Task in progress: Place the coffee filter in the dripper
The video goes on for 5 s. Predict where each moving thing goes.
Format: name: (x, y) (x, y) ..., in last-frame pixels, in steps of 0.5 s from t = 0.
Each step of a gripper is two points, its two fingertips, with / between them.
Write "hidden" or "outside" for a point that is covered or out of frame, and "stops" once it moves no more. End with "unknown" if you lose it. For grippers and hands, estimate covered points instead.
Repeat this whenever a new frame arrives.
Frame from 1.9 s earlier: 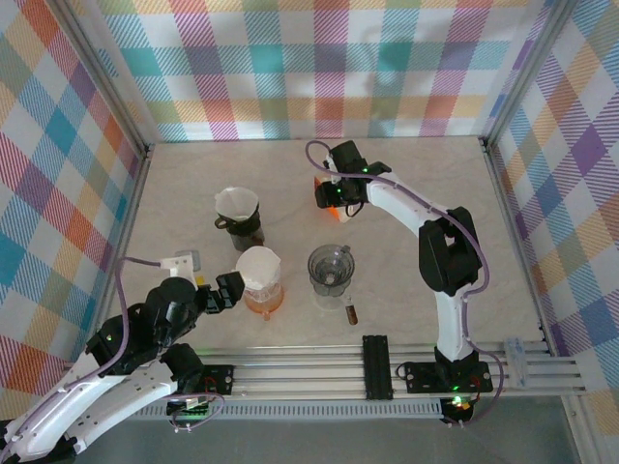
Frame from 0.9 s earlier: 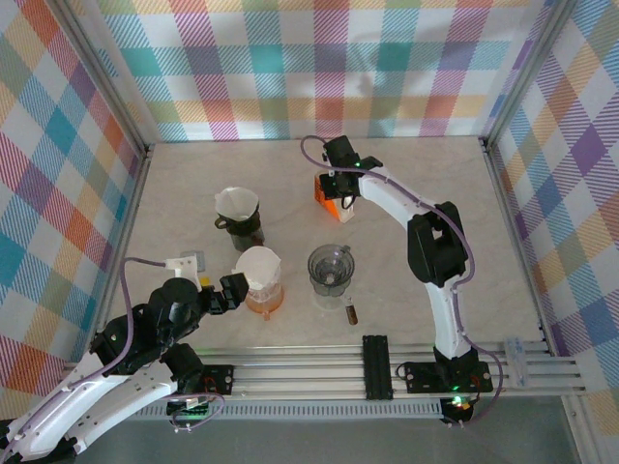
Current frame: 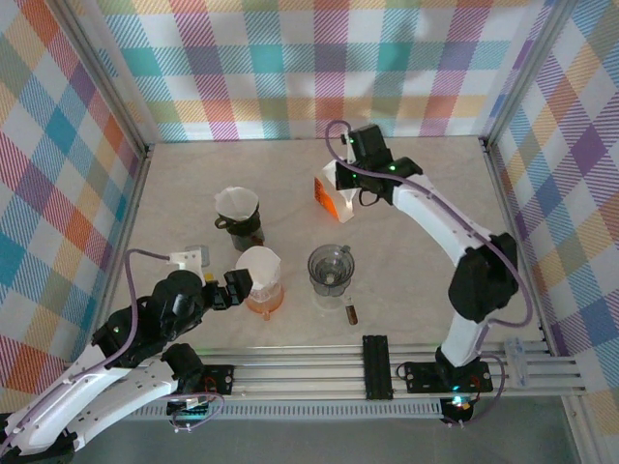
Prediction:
white paper coffee filter: (341, 181) (361, 189) (360, 235) (347, 251) (334, 259) (331, 263) stops
robot's left gripper: (213, 275)/(247, 271) (218, 267)/(251, 263) (235, 271)/(268, 268) (237, 269)/(270, 266) (238, 270)/(271, 267) (239, 270)/(272, 268) (257, 261)/(285, 260) (297, 254)/(313, 257) stops
robot's right gripper: (343, 171)/(344, 171) (368, 184)/(368, 184) (362, 229)/(363, 229) (338, 246)/(339, 246) (321, 255)/(322, 254) (317, 262)/(321, 259) (322, 259)/(338, 249) (349, 257)/(365, 250) (348, 256)/(364, 250) (349, 258)/(356, 255) (344, 261)/(361, 254)

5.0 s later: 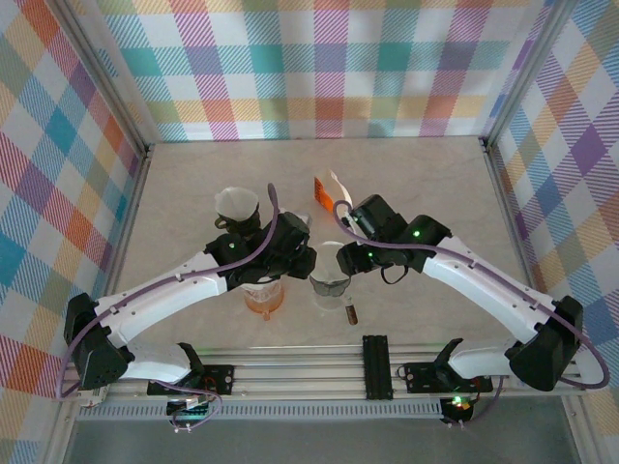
robot's left gripper: (301, 256)/(311, 258) (301, 257)/(311, 259) (300, 257)/(311, 260) (300, 258)/(311, 260) (300, 257)/(312, 260) (291, 257)/(314, 261) (294, 257)/(310, 260) (297, 258)/(309, 261) (297, 259)/(310, 261) (295, 258)/(311, 261) (282, 249)/(307, 251)
robot's right gripper: (344, 261)/(361, 254) (351, 255)/(356, 254) (344, 259)/(361, 252) (332, 263)/(355, 253) (332, 271)/(355, 262) (331, 271)/(354, 262) (331, 271)/(354, 262) (331, 269)/(354, 261) (331, 267)/(354, 259) (345, 251)/(371, 242) (354, 252)/(381, 243)

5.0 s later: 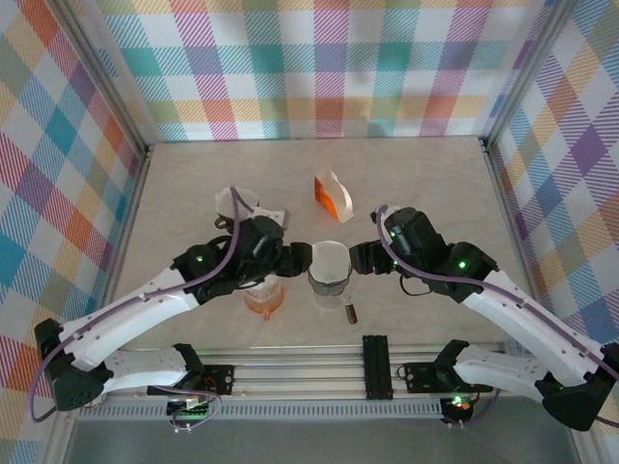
dark green dripper with filter on glass server: (240, 218) (240, 218) (240, 218) (240, 218) (252, 218) (283, 222) stops
robot's left gripper: (281, 248)/(306, 250) (204, 235)/(218, 223) (199, 244)/(205, 231) (219, 239)/(222, 232) (237, 236)/(239, 229) (269, 228)/(272, 222) (256, 229)/(263, 218) (192, 228)/(212, 203) (168, 231)/(200, 213) (178, 237)/(212, 228) (186, 231)/(218, 223)
robot's right gripper: (354, 252)/(381, 243) (355, 254)/(382, 246) (355, 253)/(382, 245) (357, 251)/(384, 243) (357, 251)/(385, 243) (357, 253)/(384, 245) (357, 253)/(384, 246) (356, 253)/(391, 244) (360, 239)/(397, 230) (367, 238)/(405, 231) (394, 222)/(433, 224)

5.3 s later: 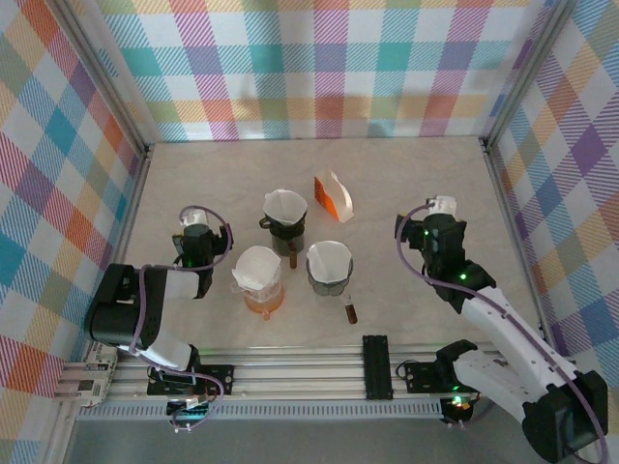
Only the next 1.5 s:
robot's right gripper: (407, 216)/(445, 219) (422, 233)/(455, 238) (412, 223)/(444, 225) (412, 222)/(444, 224)

